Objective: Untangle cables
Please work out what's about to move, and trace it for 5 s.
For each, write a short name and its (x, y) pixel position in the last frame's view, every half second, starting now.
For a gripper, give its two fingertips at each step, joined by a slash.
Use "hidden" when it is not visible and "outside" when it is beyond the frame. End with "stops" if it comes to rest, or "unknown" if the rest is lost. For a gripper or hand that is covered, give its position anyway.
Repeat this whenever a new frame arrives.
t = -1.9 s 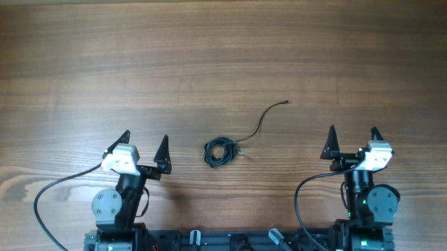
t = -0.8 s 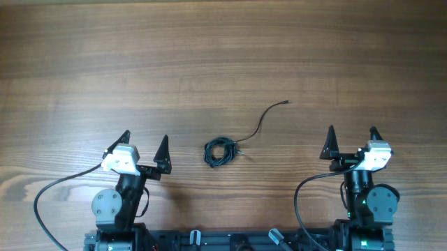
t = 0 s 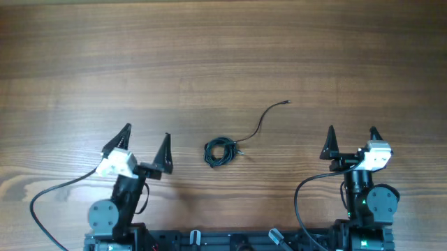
tangled black cables: (223, 149) (223, 149) (223, 149) (223, 149) (223, 149) (219, 147) (216, 142) (211, 137) (212, 137) (209, 132) (212, 133)
robot's left gripper: (131, 124)/(167, 134) (141, 121)/(173, 128) (188, 103)/(215, 104) (203, 122)/(233, 121) (207, 129)/(229, 129) (200, 151)/(214, 149) (207, 126)/(208, 127) (177, 119)/(210, 120) (192, 152)/(203, 131) (193, 139)/(193, 139) (198, 126)/(199, 126)
robot's right gripper: (331, 126)/(370, 128) (331, 126)/(370, 128) (331, 127)/(370, 128) (331, 127)/(370, 128) (331, 126)/(370, 128) (331, 126)/(370, 128) (331, 127)/(370, 128) (331, 126)/(370, 128) (331, 126)/(370, 128) (331, 126)/(370, 128) (305, 137)/(320, 133)

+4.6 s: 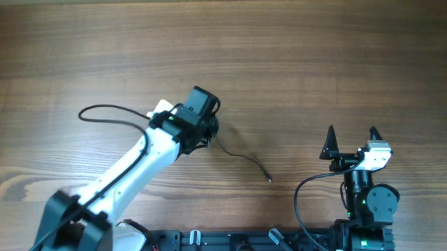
tangled black cables: (208, 131) (213, 133) (218, 136) (222, 137) (221, 137) (223, 140) (245, 139) (244, 138) (240, 138) (244, 148) (246, 153)
robot's left gripper: (193, 130)/(193, 130) (202, 128)/(202, 127) (203, 138)/(203, 138) (213, 144)/(213, 144) (210, 140)/(211, 140) (205, 136)/(206, 135) (230, 144)/(230, 144) (235, 131)/(235, 131) (232, 130)/(233, 130) (238, 139)/(238, 139) (240, 146)/(240, 146)
robot's right gripper: (331, 126)/(370, 128) (302, 136)/(321, 133) (241, 161)/(252, 147) (218, 154)/(238, 137) (226, 147)/(227, 147) (225, 153)/(225, 153) (236, 142)/(237, 142) (237, 136)/(258, 135) (276, 139)/(297, 142) (255, 157)/(262, 151) (265, 153)/(270, 147)

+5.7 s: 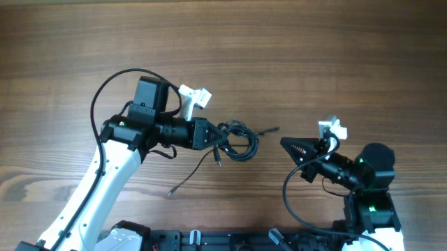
tangled black cables: (237, 142) (245, 134) (254, 128) (258, 117) (263, 107) (255, 111) (235, 92) (235, 95) (239, 98) (223, 107) (249, 120)
robot's left gripper: (226, 138)/(226, 138) (233, 130)/(233, 130) (239, 125)/(245, 126) (259, 141)/(267, 143) (217, 100)/(240, 105) (255, 114)/(256, 114) (229, 96)/(229, 95) (229, 100)/(229, 99) (233, 103)/(233, 103) (213, 110)/(214, 109) (242, 127)/(242, 127)
robot's right gripper: (281, 141)/(281, 141) (272, 154)/(276, 146) (257, 138)/(257, 137) (268, 108)/(269, 108) (264, 118)/(264, 117) (260, 127)/(260, 126) (245, 150)/(255, 131) (237, 132)/(237, 132) (224, 144)/(230, 135) (243, 128)/(243, 127) (269, 89)/(270, 89)

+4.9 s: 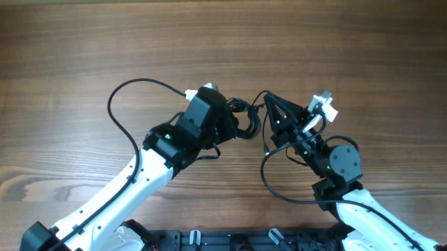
tangled black cables: (245, 118) (257, 127) (262, 130) (253, 122) (236, 108) (222, 98) (231, 109) (220, 107) (210, 100) (237, 132) (243, 125)
robot's left gripper: (234, 122)/(235, 122) (251, 133)/(252, 133) (255, 137)/(256, 136) (232, 117)/(233, 116) (229, 114)/(229, 114) (218, 106)/(218, 105) (225, 114)/(226, 114) (211, 104)/(212, 104) (190, 94)/(191, 94) (232, 125)/(233, 126) (228, 113)/(241, 128)
robot's right gripper: (267, 95)/(267, 95) (266, 71)/(266, 71) (259, 74)/(259, 74) (242, 86)/(242, 85) (231, 107)/(248, 89) (235, 132)/(250, 110) (278, 106)/(293, 110) (281, 102)/(284, 116) (299, 84)/(314, 87) (245, 133)/(247, 118) (249, 123)/(249, 123)

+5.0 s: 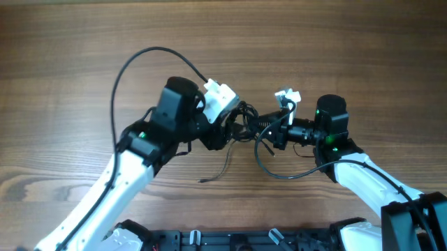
tangled black cables: (244, 125) (246, 126) (248, 127) (248, 125) (247, 120) (248, 119) (250, 123) (253, 124) (257, 116) (261, 107) (264, 102)
robot's left gripper: (228, 111)/(242, 127) (234, 105)/(246, 112) (238, 102)/(244, 105) (225, 104)/(225, 104) (168, 106)/(169, 106) (190, 98)/(208, 95) (234, 112)/(240, 111) (242, 132)/(246, 132) (225, 150)/(226, 150) (179, 118)/(179, 118) (188, 100)/(214, 98)
robot's right gripper: (249, 122)/(250, 122) (250, 120)/(251, 120) (250, 121)/(251, 120) (250, 121)/(250, 120) (258, 120)/(258, 119) (259, 119)/(259, 119) (259, 120)/(259, 120) (260, 120)/(260, 120) (275, 86)/(275, 86) (330, 72)/(330, 73) (273, 91)/(274, 90)

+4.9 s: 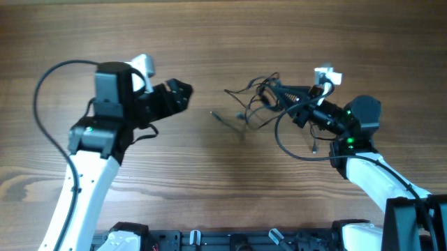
tangled black cables: (265, 100) (263, 108) (269, 106) (266, 105) (263, 99) (259, 92) (256, 87) (255, 89) (254, 92) (262, 99) (270, 104)
robot's left gripper: (168, 97)/(191, 89) (224, 106)/(251, 115) (259, 118)/(259, 118) (265, 92)/(265, 92) (250, 102)/(250, 103) (238, 23)/(238, 23) (214, 105)/(241, 107) (184, 87)/(217, 89) (184, 89)/(217, 91) (184, 89)/(217, 91) (227, 87)/(255, 91)
robot's right gripper: (275, 89)/(276, 88) (272, 93)/(272, 92) (305, 83)/(308, 83) (292, 103)/(299, 107) (309, 93)/(318, 112) (322, 91)/(333, 109) (320, 92)/(331, 109) (265, 77)/(286, 84) (255, 62)/(263, 72) (271, 18)/(271, 18) (342, 16)/(343, 16)

